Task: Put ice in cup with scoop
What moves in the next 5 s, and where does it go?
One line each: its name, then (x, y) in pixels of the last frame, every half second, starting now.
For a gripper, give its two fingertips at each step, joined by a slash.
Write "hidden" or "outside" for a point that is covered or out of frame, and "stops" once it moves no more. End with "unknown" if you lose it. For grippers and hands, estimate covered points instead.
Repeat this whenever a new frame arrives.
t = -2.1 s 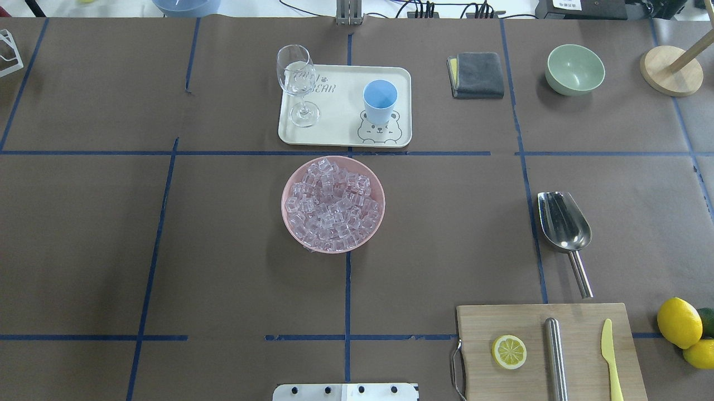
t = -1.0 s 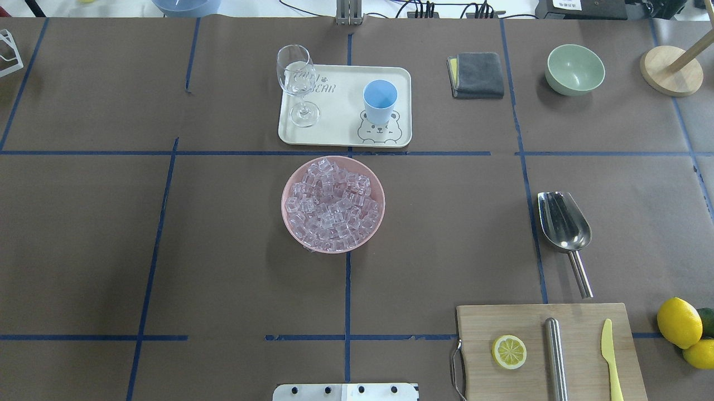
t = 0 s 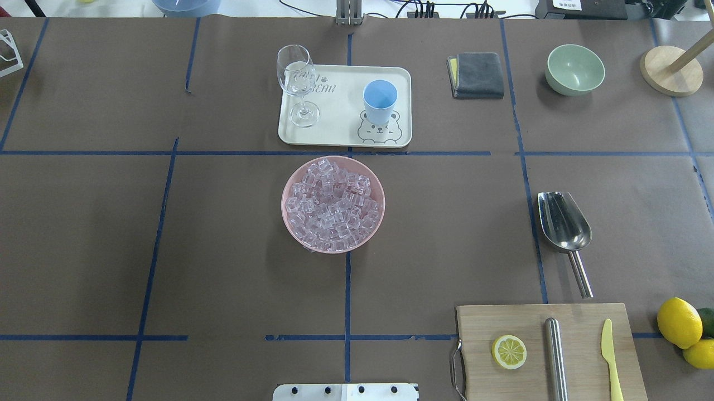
robot's left gripper: outside outside (69, 102)/(80, 138) (159, 148)/(159, 187) (238, 190)/(235, 229) (275, 195)/(272, 233) (289, 200)/(286, 239) stops
robot's right gripper: outside outside outside outside outside (705, 177)/outside (659, 185)/(703, 183) (612, 216)/(657, 217) (580, 251)/(623, 250) (569, 272)/(606, 270) (566, 283)/(598, 281)

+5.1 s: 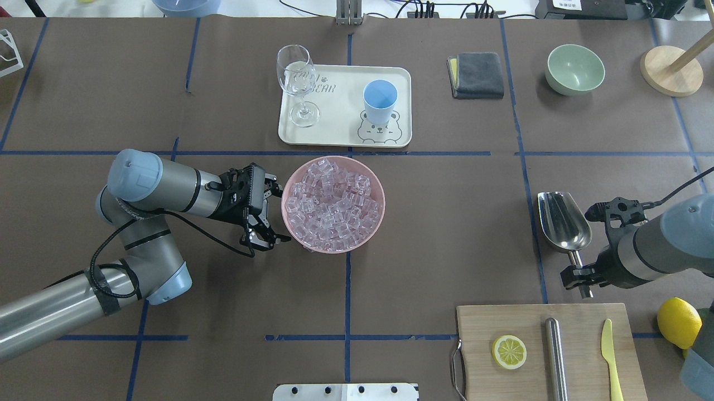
metal ice scoop: (566, 233) (565, 233) (566, 230) (550, 222) (518, 211) (470, 206) (429, 208) (407, 222) (399, 228) (393, 232) hidden
robot's right gripper: (566, 284)/(596, 282) (568, 288)/(591, 286) (574, 288)/(584, 287) (574, 285)/(583, 283) (553, 268)/(561, 263) (508, 253)/(517, 247) (475, 255)/(484, 247) (462, 263)/(469, 253) (478, 263)/(483, 251) (460, 254)/(466, 242) (442, 246)/(447, 235)

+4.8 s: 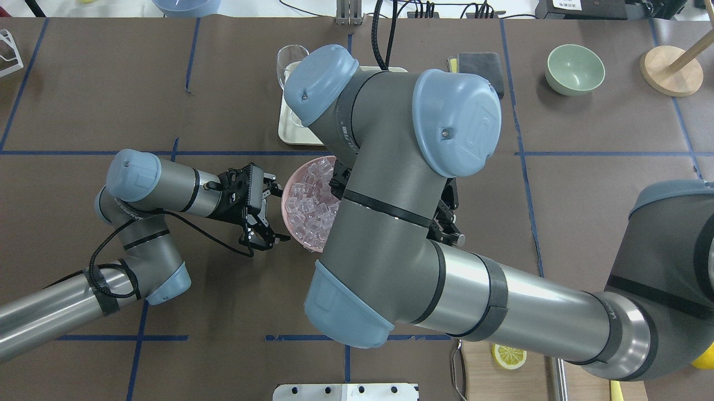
robot's right gripper: (447, 248)/(453, 237) (432, 242)/(438, 232) (419, 238)/(425, 227) (416, 239)/(421, 228) (405, 237)/(410, 227) (398, 235)/(403, 226) (399, 235)/(404, 226) (404, 238)/(408, 229) stops

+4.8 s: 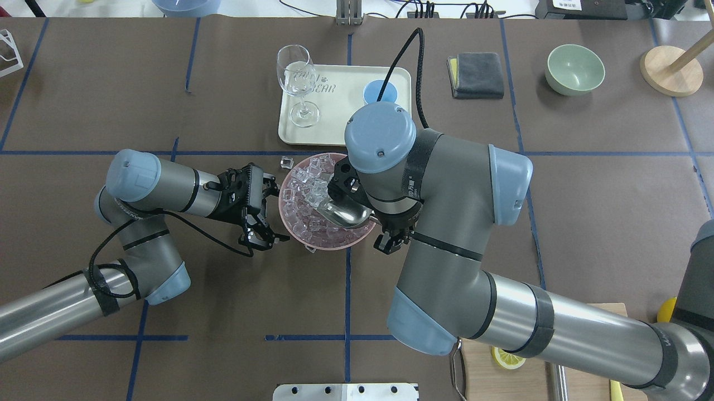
metal ice scoop: (351, 214) (350, 200) (361, 179) (380, 143) (400, 106) (407, 81) hidden hidden hidden hidden hidden
robot's right gripper: (403, 240)/(408, 231) (405, 239)/(411, 230) (415, 226)/(422, 217) (438, 202)/(447, 194) (450, 161)/(460, 155) (428, 137)/(438, 132) (431, 139)/(441, 133) (438, 148)/(448, 142) (449, 150)/(458, 142) (456, 146)/(465, 138) (466, 134)/(474, 126)

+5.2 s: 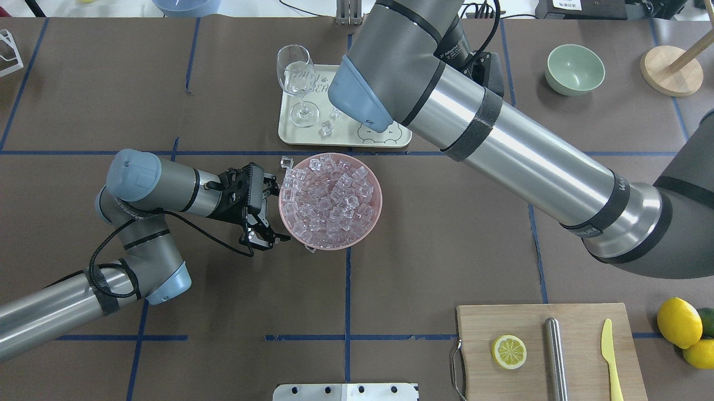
metal ice scoop: hidden hidden hidden (419, 85) (436, 70) (512, 90) (552, 116) (579, 140) (594, 165) (581, 189) (568, 214)
robot's right gripper: (467, 132)/(476, 124) (465, 130)/(474, 122) (464, 129)/(472, 121) (464, 123)/(473, 115) (479, 102)/(489, 96) (547, 138)/(558, 134) (592, 175)/(604, 172) (611, 196)/(623, 195) (609, 225)/(620, 224) (584, 257)/(594, 257) (569, 273)/(579, 273)

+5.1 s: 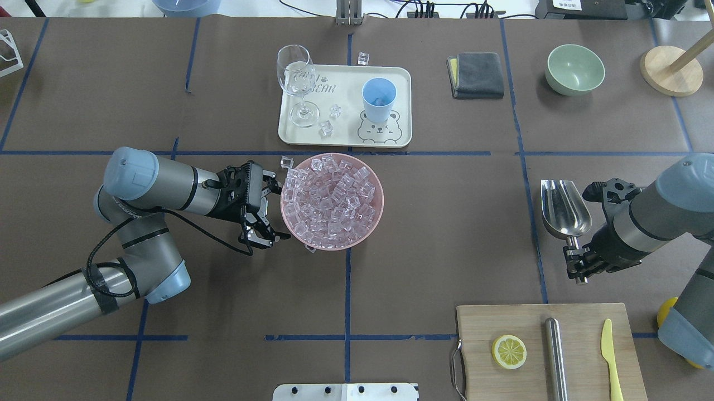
robot's left gripper: (290, 197)/(288, 237) (290, 197)/(288, 237) (290, 198)/(288, 237) (290, 198)/(288, 237) (289, 197)/(287, 237) (289, 196)/(287, 236) (287, 194)/(285, 234) (256, 165)/(258, 204) (176, 116)/(186, 152) (60, 86)/(81, 114) outside
robot's right gripper: (569, 274)/(579, 275) (567, 278)/(577, 279) (566, 282)/(575, 282) (554, 279)/(578, 279) (559, 237)/(603, 239) (612, 194)/(655, 188) outside outside outside outside outside

